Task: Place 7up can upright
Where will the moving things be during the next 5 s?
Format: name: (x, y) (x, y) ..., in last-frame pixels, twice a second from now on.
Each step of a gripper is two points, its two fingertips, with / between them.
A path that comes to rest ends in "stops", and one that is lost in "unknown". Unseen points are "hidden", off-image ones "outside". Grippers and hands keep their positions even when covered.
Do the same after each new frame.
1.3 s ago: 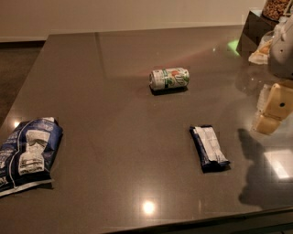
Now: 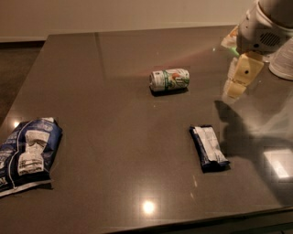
white and green 7up can: (169, 80) (169, 80) (170, 80) (170, 80) (170, 80) (170, 80) (170, 80) (169, 74) (167, 69) (166, 61) (164, 56)
robot gripper: (228, 101)/(226, 89) (211, 96)/(209, 82) (200, 94)/(198, 79) (193, 94)/(191, 79) (189, 95)/(186, 80) (183, 94)/(181, 79) (177, 90)/(174, 75) (177, 84)/(173, 68) (177, 76)/(169, 61) (177, 69)/(165, 52) (176, 62)/(161, 45)

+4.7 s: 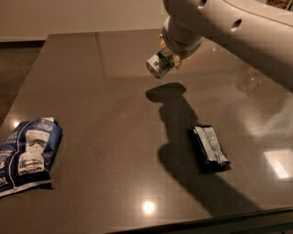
white and green 7up can: (166, 59) (163, 55) (159, 53) (154, 51) (149, 49) (143, 49) (137, 52) (135, 56) (133, 60) (130, 66) (127, 70)
robot gripper: (177, 67)/(163, 49) (175, 61)/(159, 44) (172, 58)/(154, 42) (159, 50)/(154, 44) (146, 42)/(155, 47) (135, 38)/(150, 49) (127, 43)/(136, 46) (125, 51)/(131, 49) (122, 59)/(129, 54) (120, 66)/(127, 59) (117, 71)/(125, 63)

